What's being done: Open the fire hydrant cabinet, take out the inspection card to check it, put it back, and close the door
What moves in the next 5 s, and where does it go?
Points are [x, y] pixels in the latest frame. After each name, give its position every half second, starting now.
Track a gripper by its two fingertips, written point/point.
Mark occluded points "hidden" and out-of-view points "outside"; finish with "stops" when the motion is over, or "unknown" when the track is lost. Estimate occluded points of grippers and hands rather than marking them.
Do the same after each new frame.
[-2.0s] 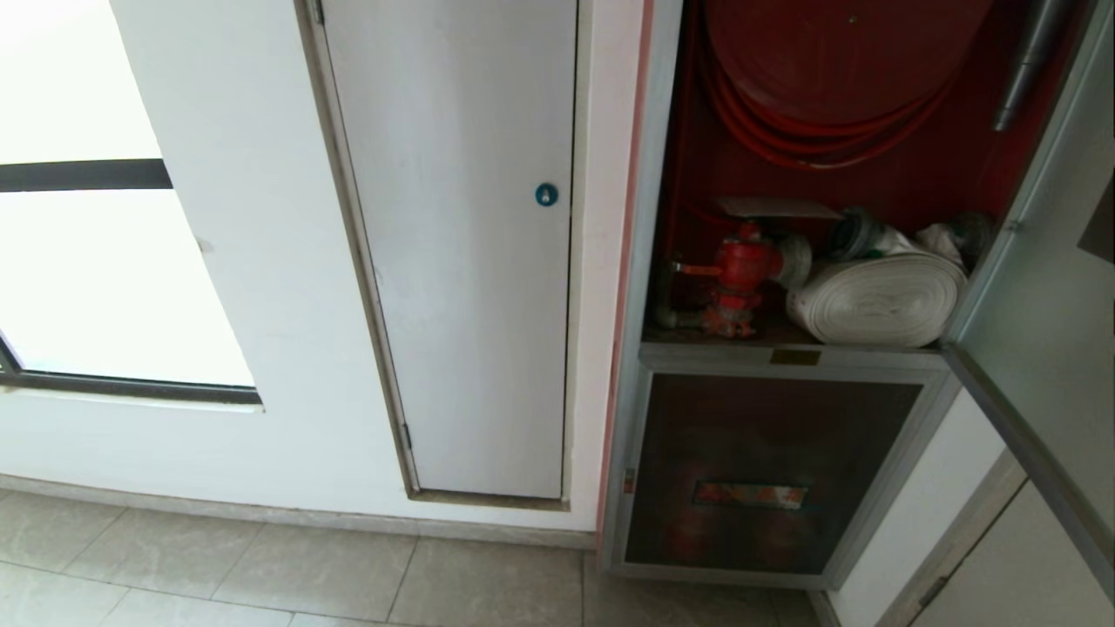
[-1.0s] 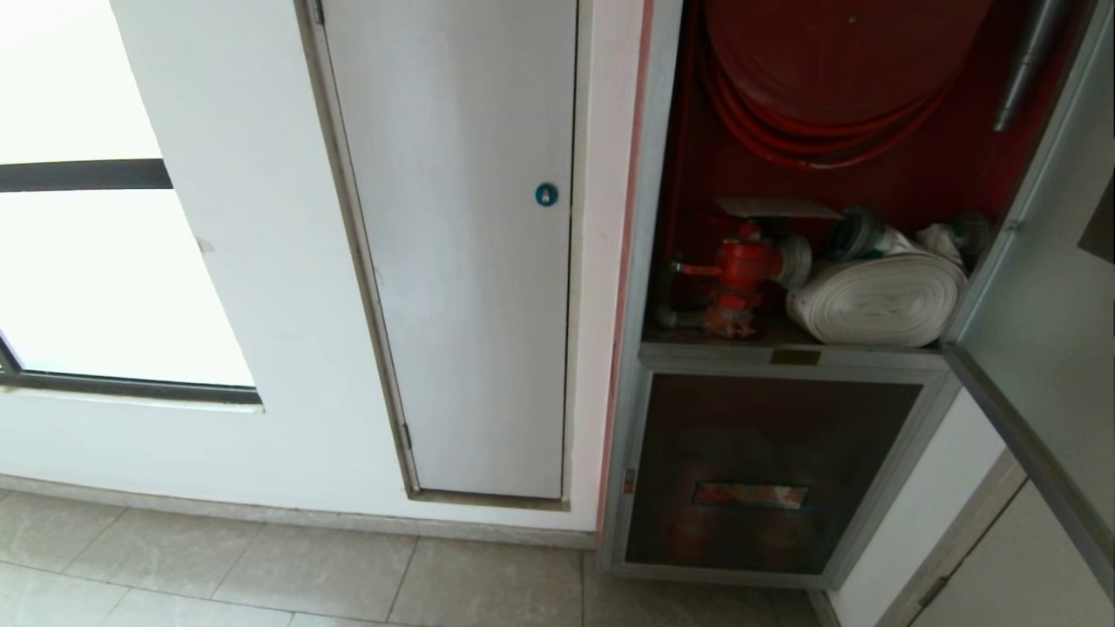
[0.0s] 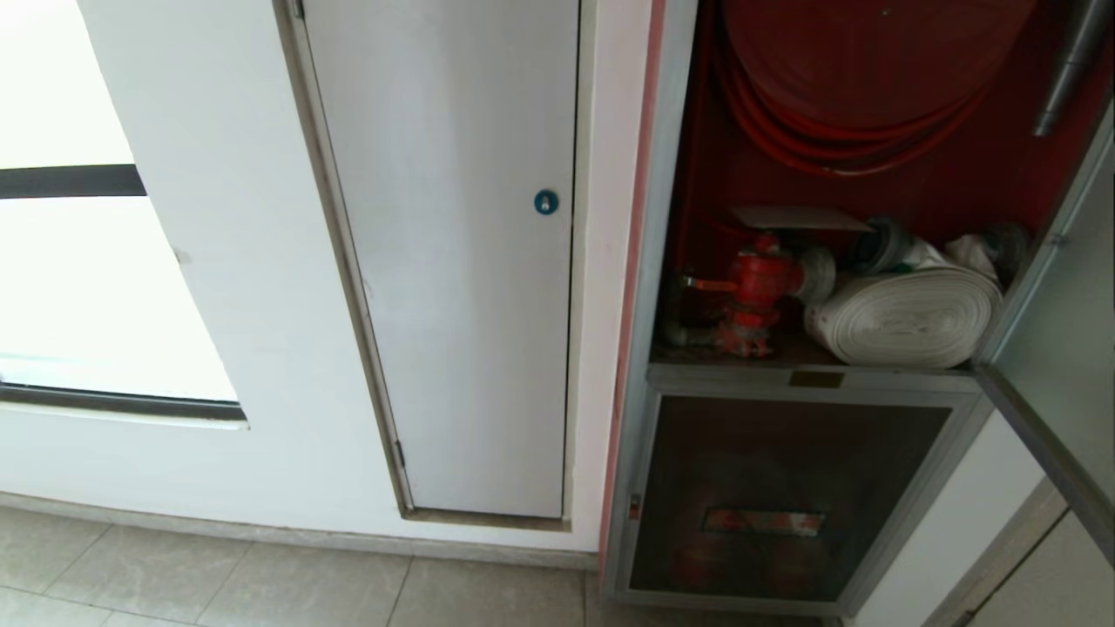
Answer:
inspection card in plastic sleeve: [801, 219] [834, 235] [880, 258] [942, 290] [1000, 323] [1021, 334] stops

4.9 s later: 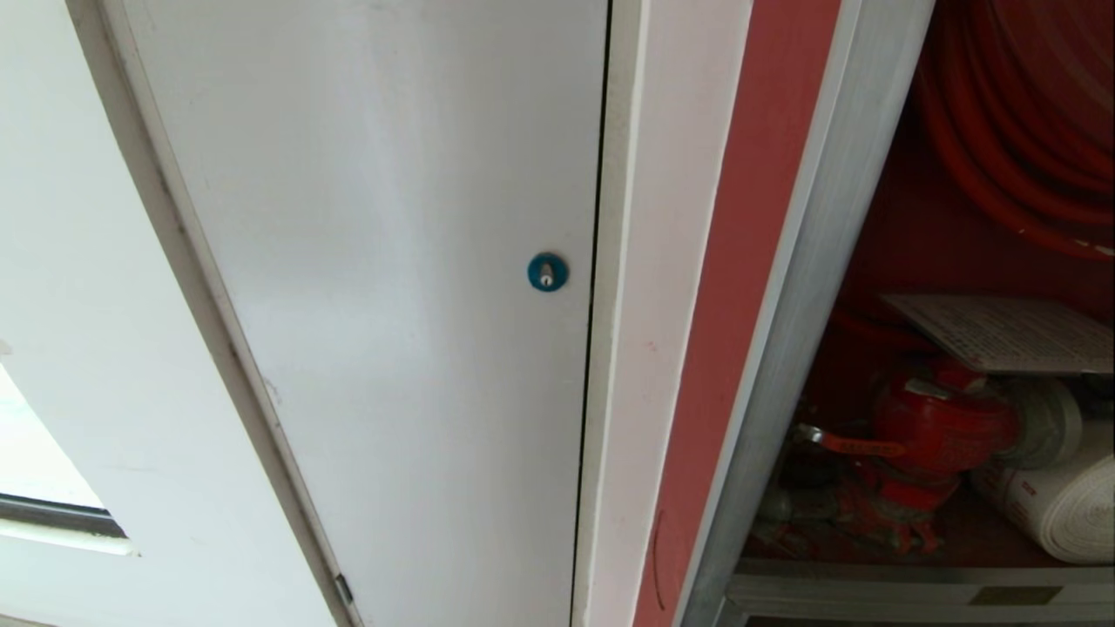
inspection card in plastic sleeve: [1021, 334] [1021, 334] [1021, 334] [1021, 334] [1021, 334] [1021, 334] [1021, 334] [1021, 334] [1026, 321] [1034, 316] [1042, 356]
robot's right gripper: outside outside outside outside outside outside [1097, 418]/outside [1081, 396]/[1107, 306] [1095, 356]/[1096, 353] [1109, 367]/[1110, 363] outside

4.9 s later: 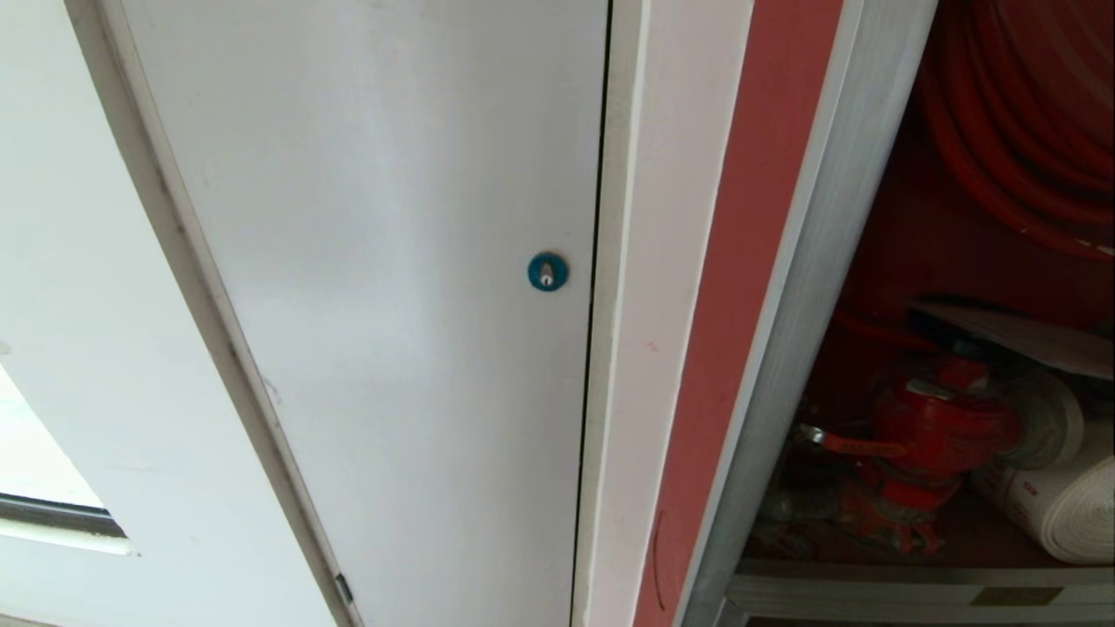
inspection card in plastic sleeve: [1038, 340] [1051, 402] [1053, 477] [1033, 547] [998, 580] [988, 555] [957, 450] [889, 377] [825, 336] [795, 298] [781, 286]
robot's right gripper: outside outside outside outside outside outside [996, 568]/[992, 562] [902, 518]/[898, 513] [848, 483]/[845, 479] [805, 440]/[802, 436] [797, 419]/[794, 416]

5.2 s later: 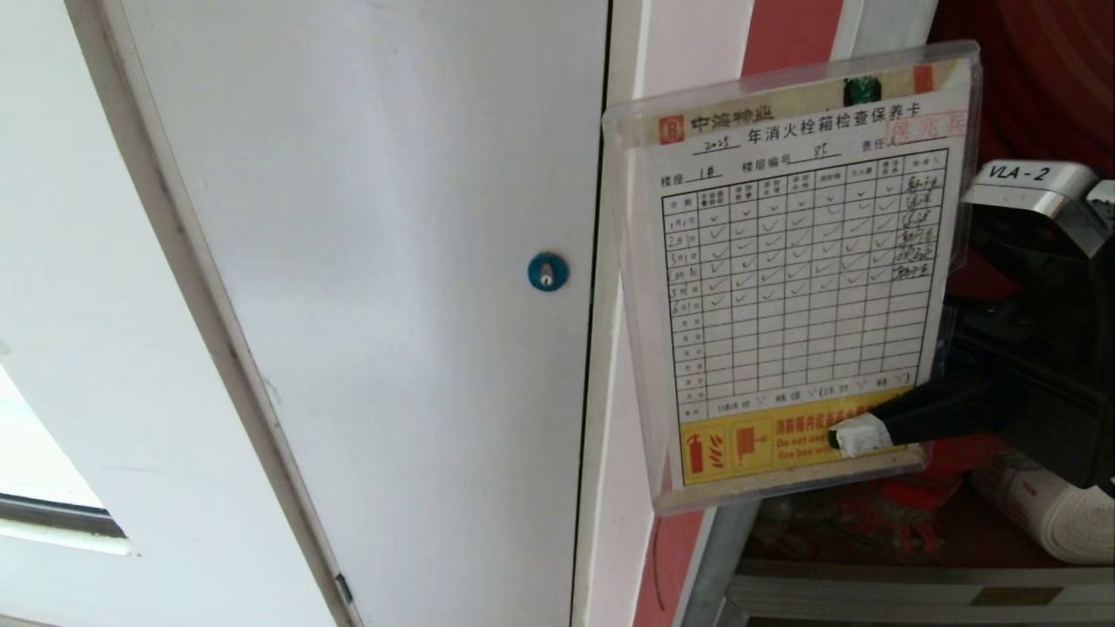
inspection card in plastic sleeve: [794, 280] [854, 265] [916, 265] [923, 258] [921, 256] [900, 252] [846, 246] [803, 241] [774, 245] [754, 251] [770, 274]
robot's right gripper: [811, 419]/[807, 416] [855, 421]/[850, 418] [916, 438]/[911, 433] [934, 432]/[927, 429] [939, 441]/[932, 438] [925, 444]/[917, 440] [863, 432]/[856, 428] [838, 423]/[830, 419] [799, 420]/[792, 417] [795, 426]/[789, 422] [812, 445]/[806, 441]

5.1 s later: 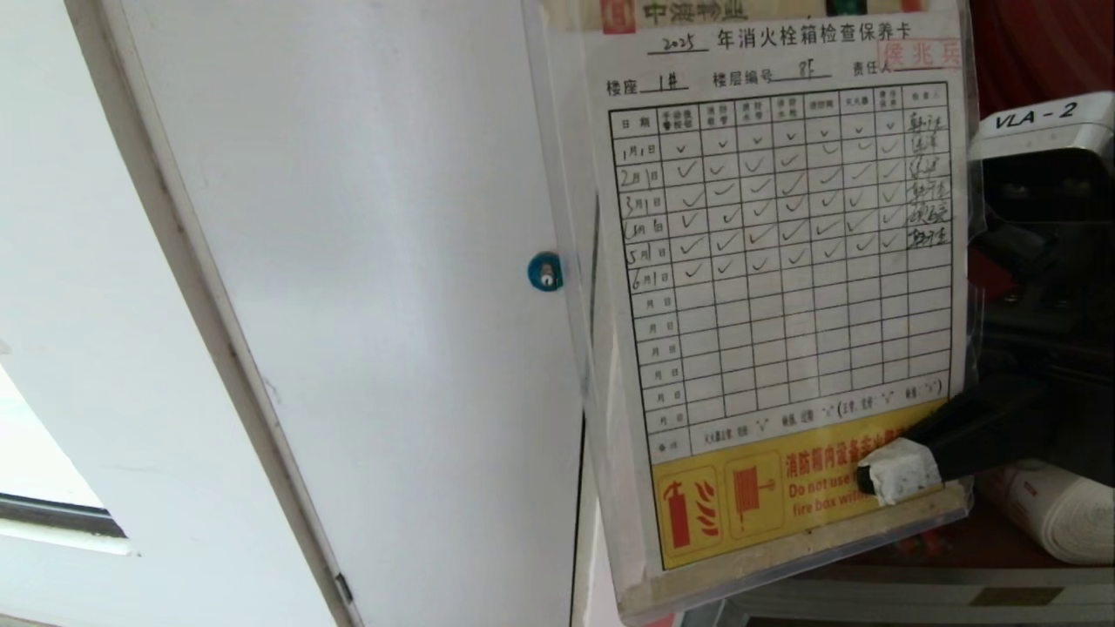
inspection card in plastic sleeve: [777, 282] [931, 279] [976, 288] [1013, 298] [986, 237] [964, 206] [925, 238] [833, 256] [752, 292] [739, 305] [821, 301]
robot's right gripper: [827, 450]/[820, 446] [964, 468]/[956, 463] [1058, 522]/[1051, 517] [1095, 496]/[1090, 491] [1010, 371]/[1006, 370] [1000, 423]/[994, 420] [955, 426]/[949, 422] [831, 429]/[828, 425] [740, 483]/[739, 479] [728, 525]/[725, 519] [761, 499]/[760, 494]

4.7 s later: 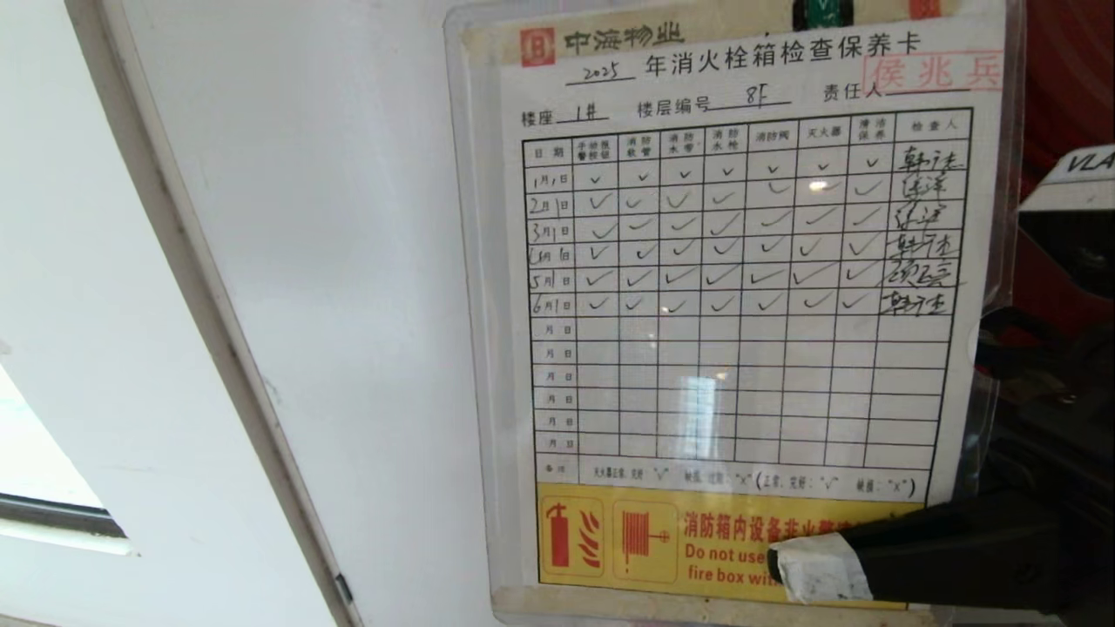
inspection card in plastic sleeve: [740, 305] [862, 299] [983, 293] [1044, 291] [1035, 273] [1023, 273] [1021, 279] [1011, 288] [1001, 297] [997, 308] [997, 322]
robot's right gripper: [735, 530]/[732, 524] [786, 464]/[786, 460] [965, 463]/[966, 460] [1111, 422]/[1113, 419] outside outside outside [1110, 301]/[1110, 298] [1098, 285]/[1098, 282] [1100, 316]/[1109, 257] outside

